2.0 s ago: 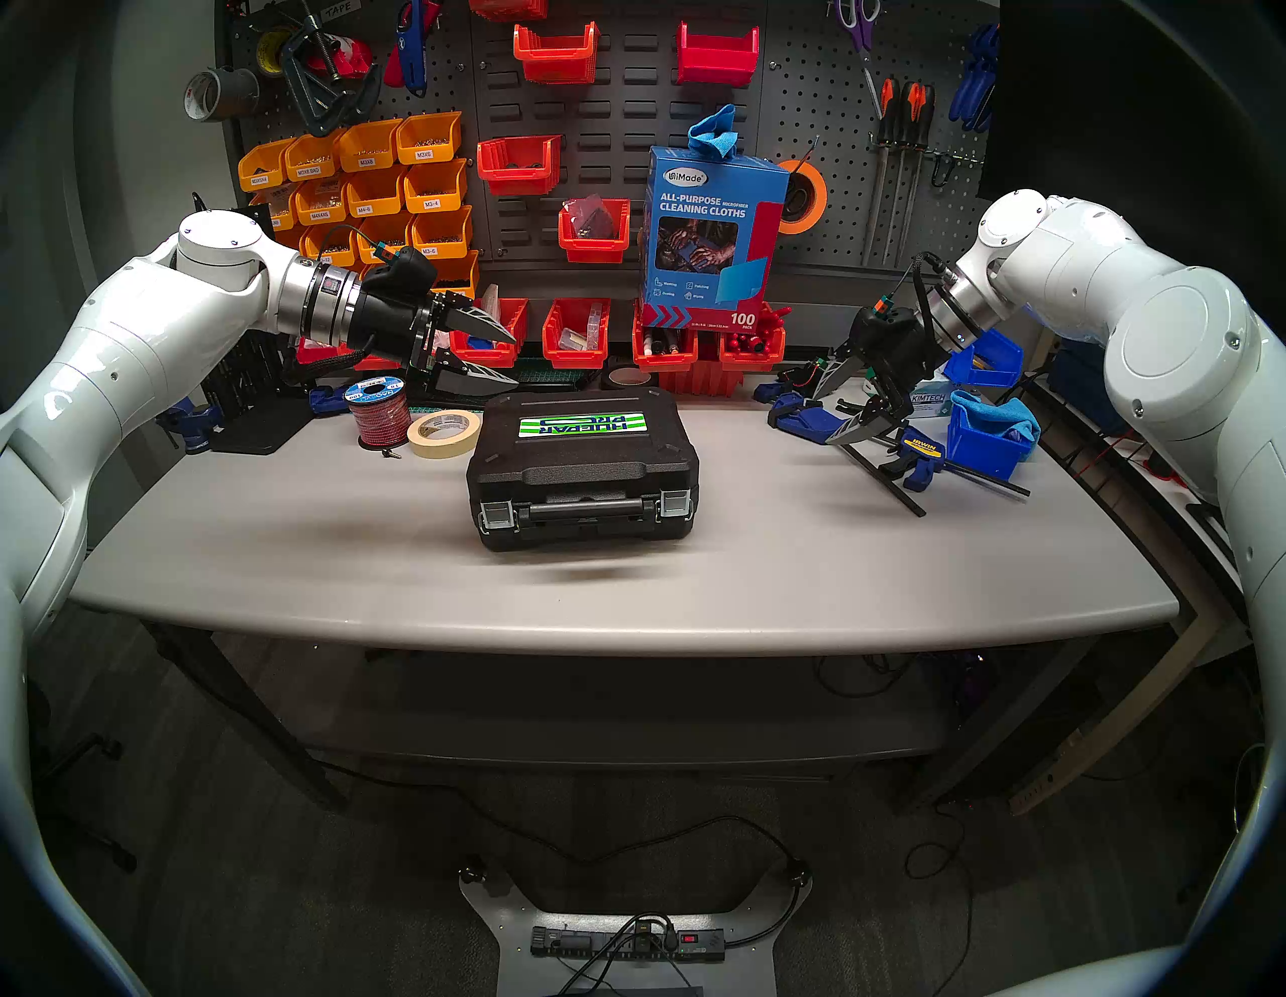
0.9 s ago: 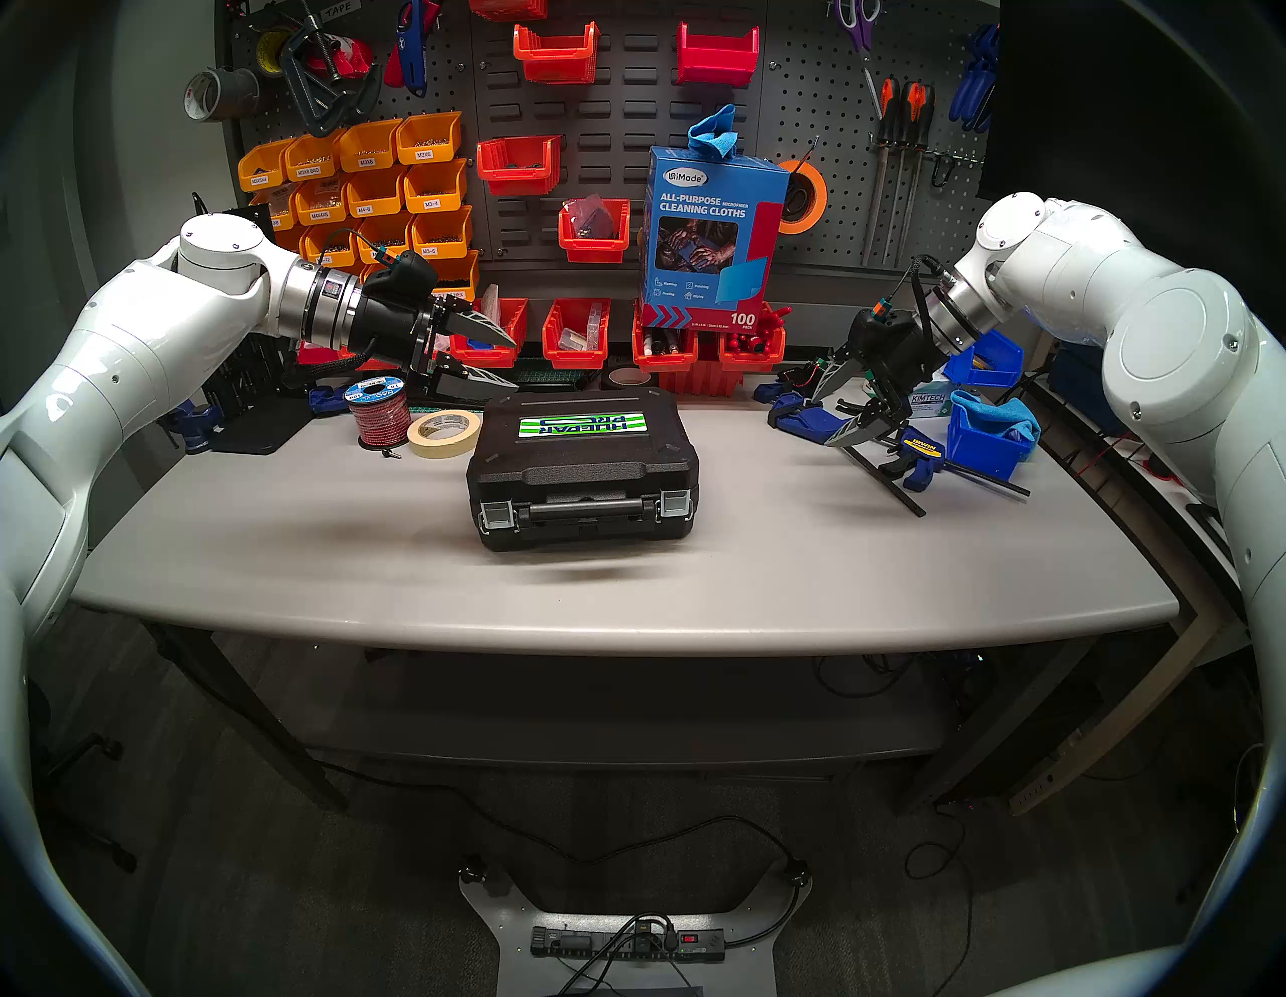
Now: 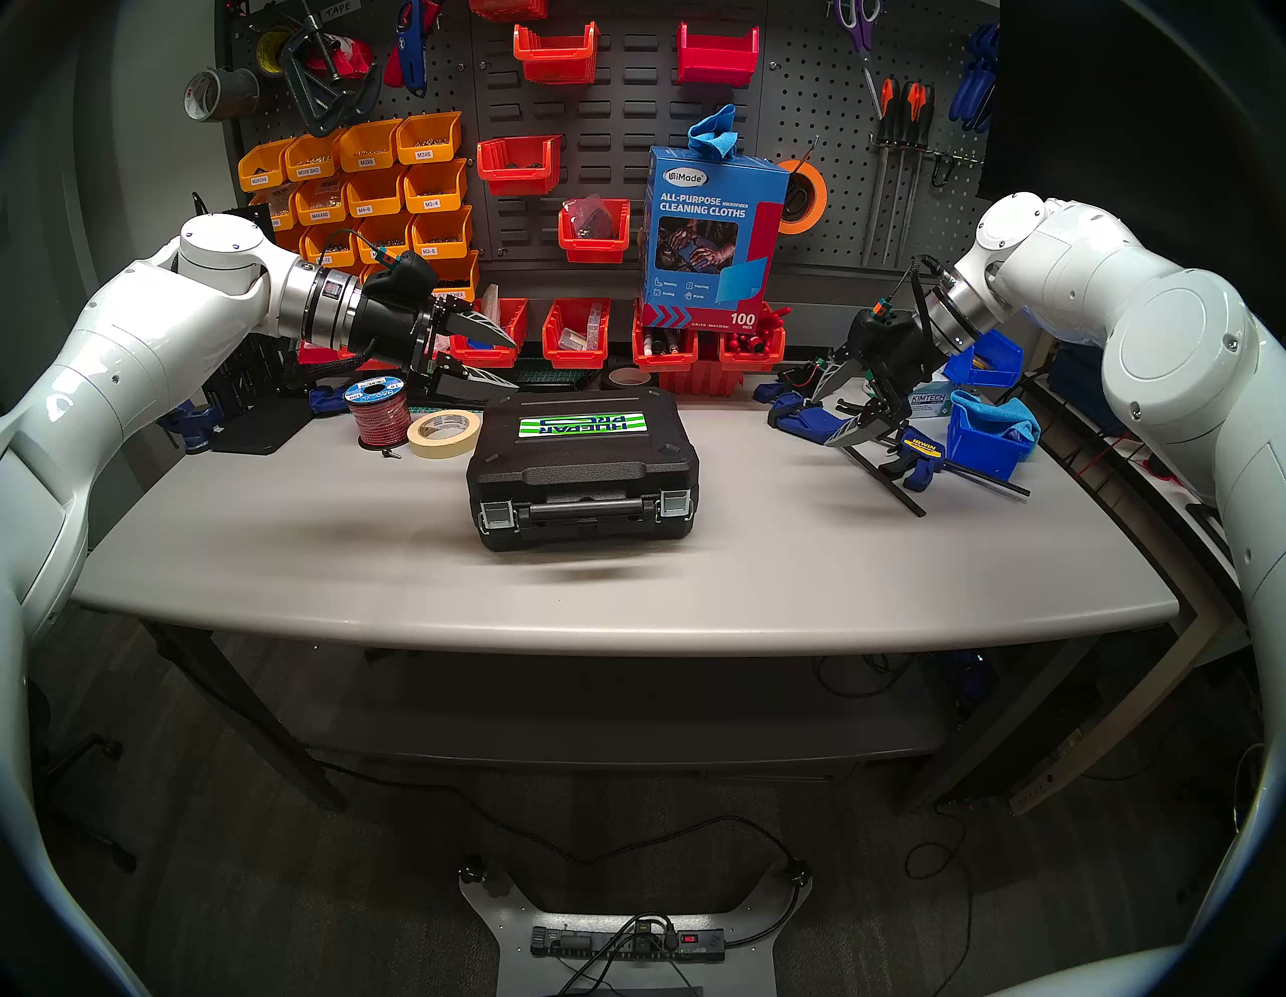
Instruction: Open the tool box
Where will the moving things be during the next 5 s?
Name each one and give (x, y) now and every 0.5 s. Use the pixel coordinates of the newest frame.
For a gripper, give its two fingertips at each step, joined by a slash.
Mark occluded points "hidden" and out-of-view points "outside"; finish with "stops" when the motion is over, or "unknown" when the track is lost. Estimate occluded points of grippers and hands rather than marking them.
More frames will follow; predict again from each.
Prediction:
robot's right gripper: (840, 384)/(855, 425) (840, 384)/(854, 425) (839, 382)/(852, 425) (802, 357)/(813, 403) (746, 332)/(757, 379) (690, 318)/(699, 366) (650, 320)/(657, 368) (635, 362)/(639, 406) (641, 385)/(644, 425) (644, 397)/(648, 434) (650, 400)/(652, 434)

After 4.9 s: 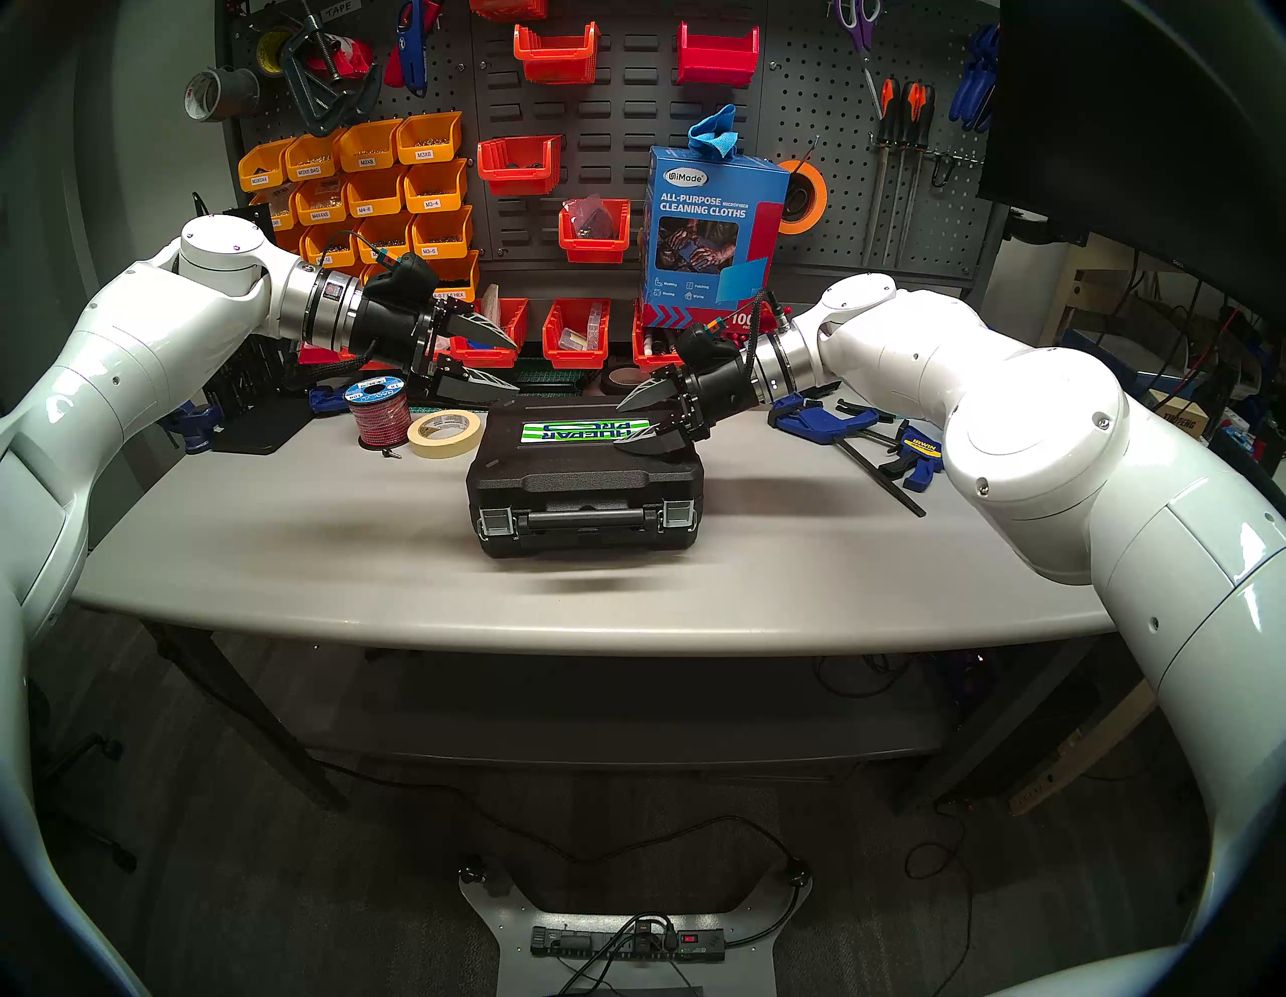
robot's left gripper: (483, 329)/(481, 371) (483, 329)/(481, 371) (478, 342)/(466, 391) (462, 320)/(442, 376) (468, 365)/(441, 422) (458, 409)/(425, 470) (444, 451)/(408, 515) (461, 450)/(429, 514) (469, 456)/(439, 519) (467, 465)/(438, 526) (480, 469)/(451, 529)

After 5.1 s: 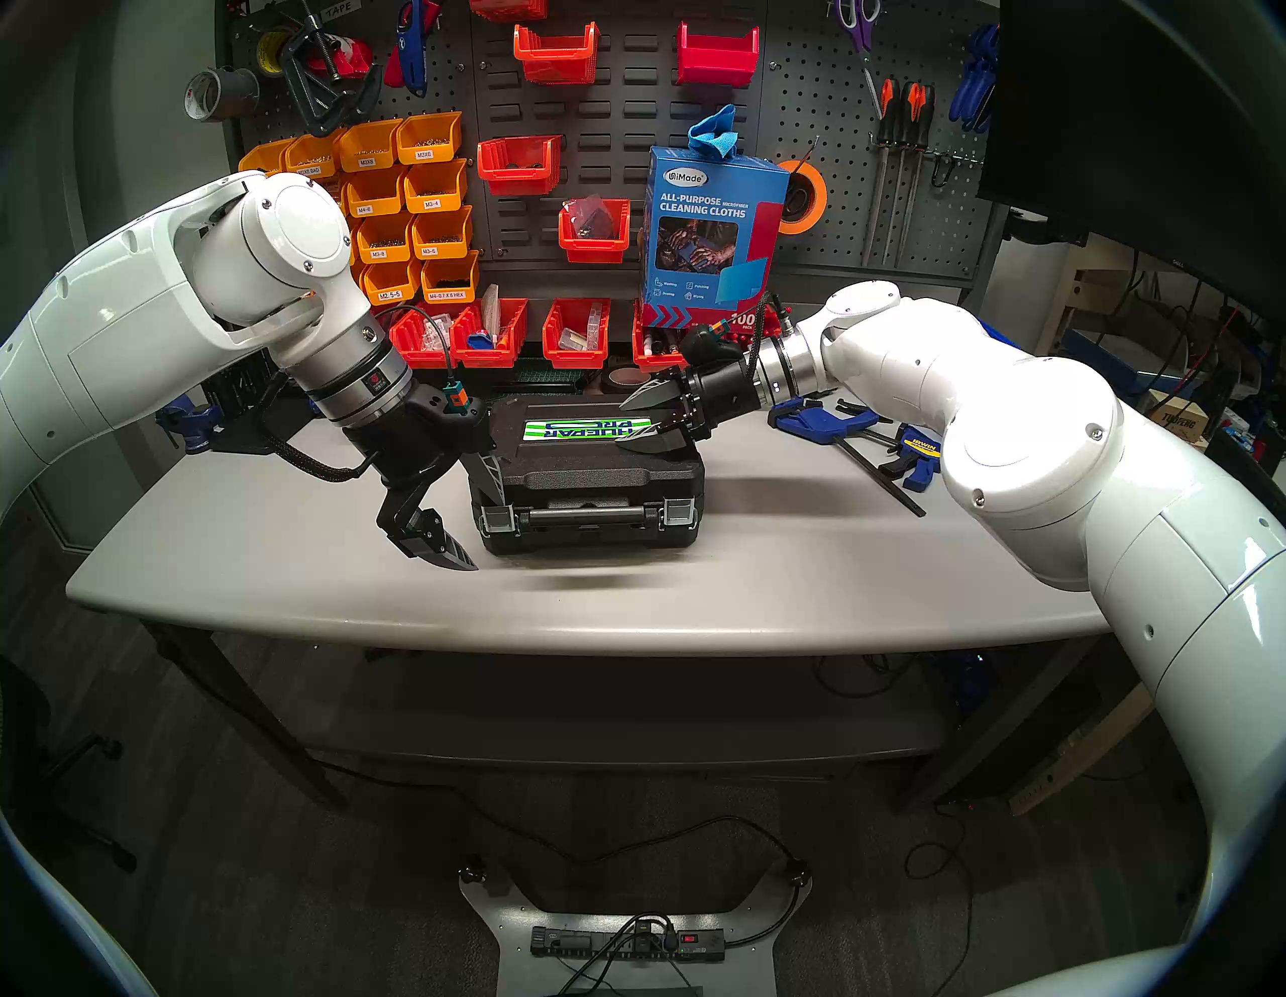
robot's left gripper: (482, 471)/(453, 531) (477, 493)/(451, 545) (458, 533)/(457, 535) (461, 459)/(460, 461) (469, 374)/(469, 376) (496, 378)/(496, 380) (506, 373)/(502, 413) (497, 384)/(500, 421) (515, 404)/(511, 441) (523, 412)/(517, 450) (522, 414)/(516, 451)

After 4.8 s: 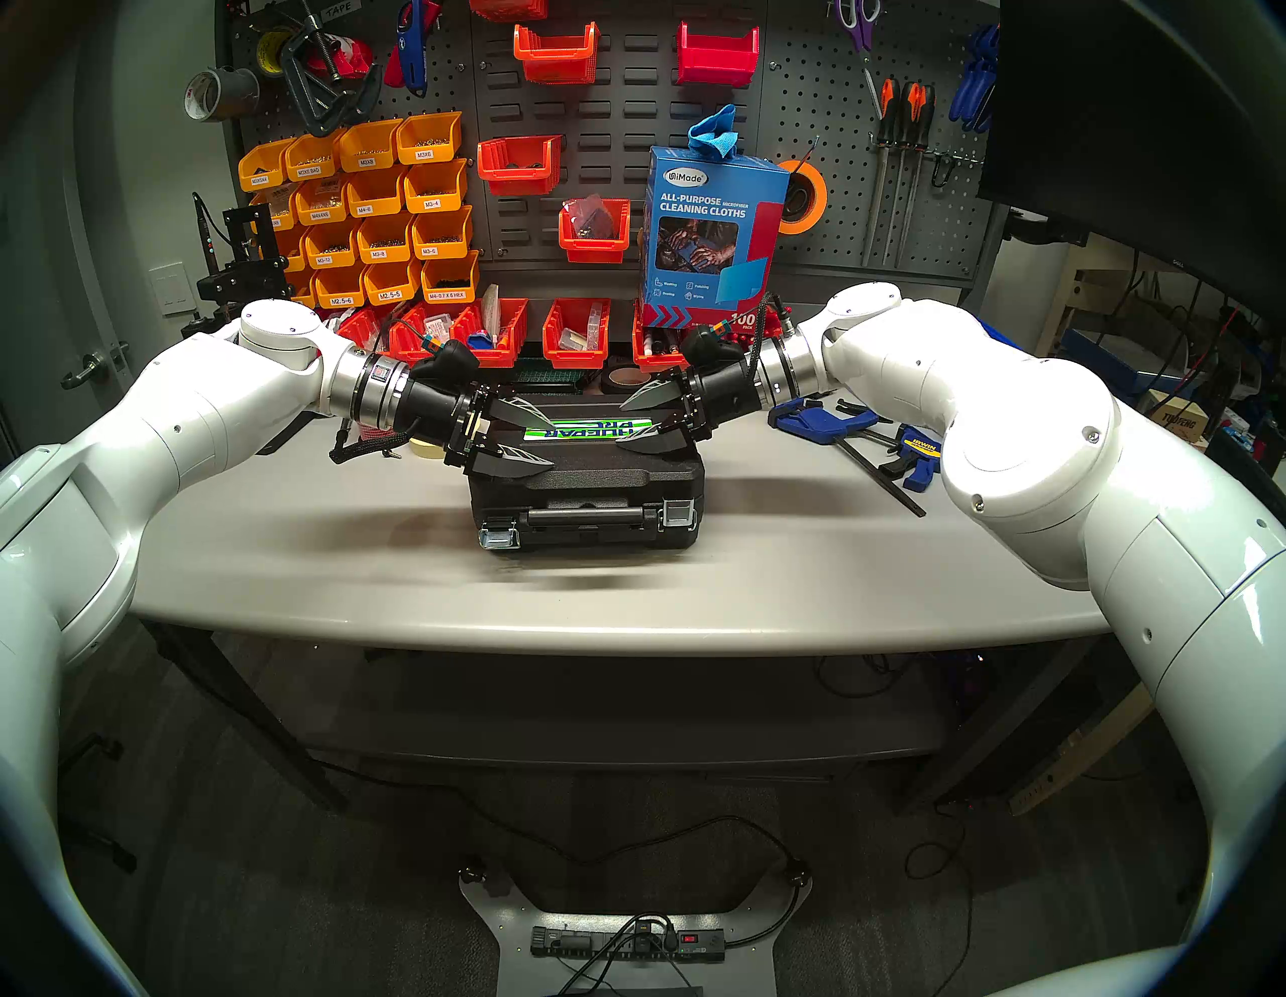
robot's right gripper: (654, 401)/(654, 433) (653, 400)/(654, 433) (661, 386)/(663, 422) (681, 340)/(685, 380) (688, 360)/(699, 400) (699, 379)/(716, 421) (710, 374)/(729, 418) (718, 387)/(741, 434) (724, 396)/(756, 445) (724, 421)/(767, 470) (723, 446)/(771, 492)

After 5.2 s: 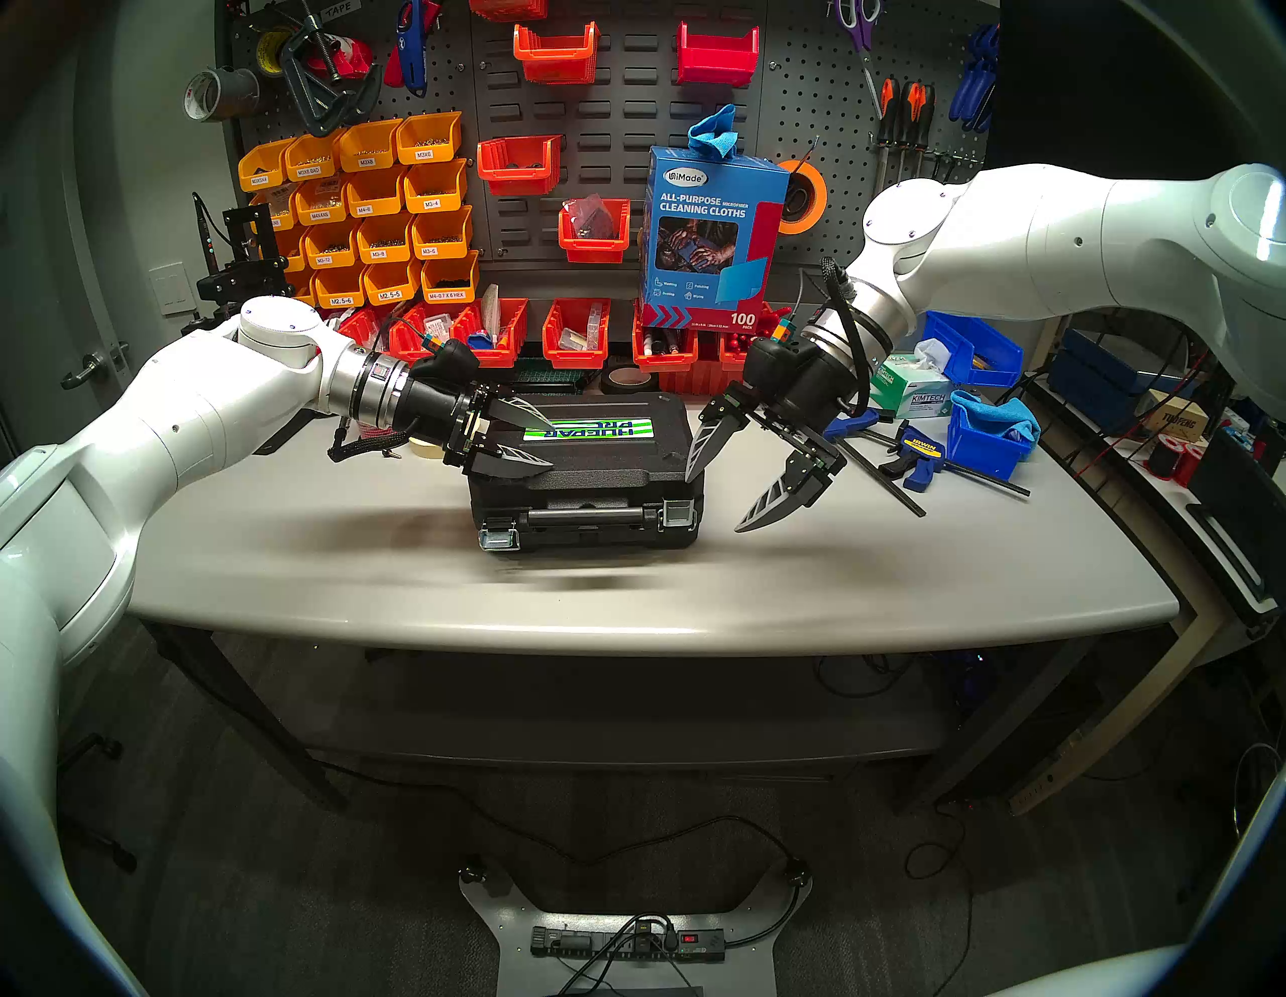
robot's right gripper: (719, 450)/(769, 494) (717, 466)/(766, 505) (689, 473)/(735, 515) (681, 473)/(723, 517) (698, 464)/(737, 509) (694, 448)/(732, 495) (687, 461)/(727, 508) (684, 460)/(723, 507) (680, 500)/(714, 545) (685, 491)/(721, 533) (686, 408)/(723, 450)

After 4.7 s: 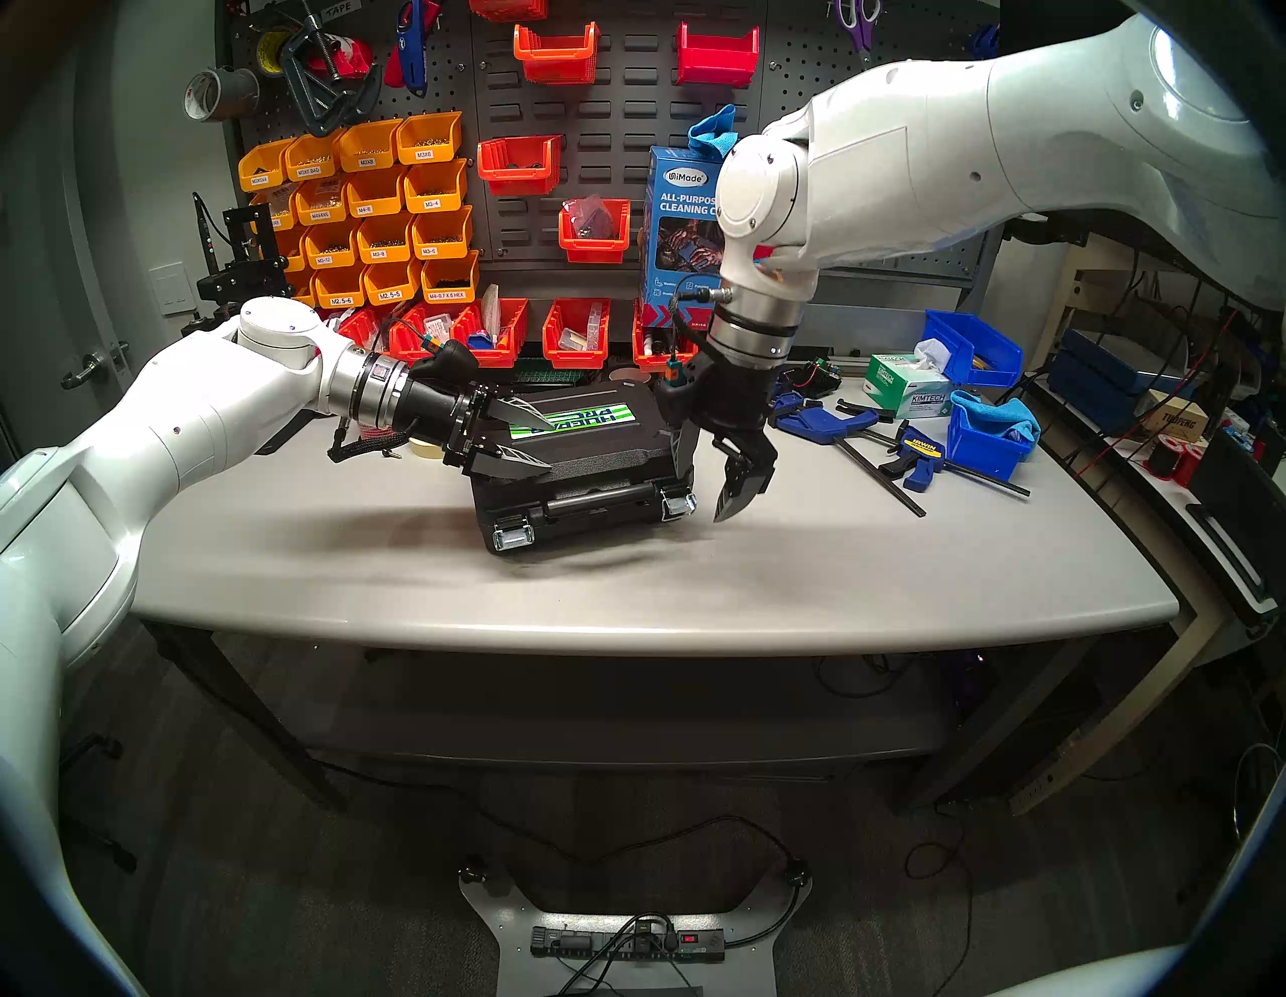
robot's right gripper: (692, 455)/(728, 497) (672, 393)/(708, 435) (659, 402)/(689, 444) (649, 391)/(678, 431) (654, 409)/(675, 448) (648, 399)/(661, 438) (640, 394)/(650, 433) (632, 376)/(640, 416) (622, 378)/(626, 419) stops

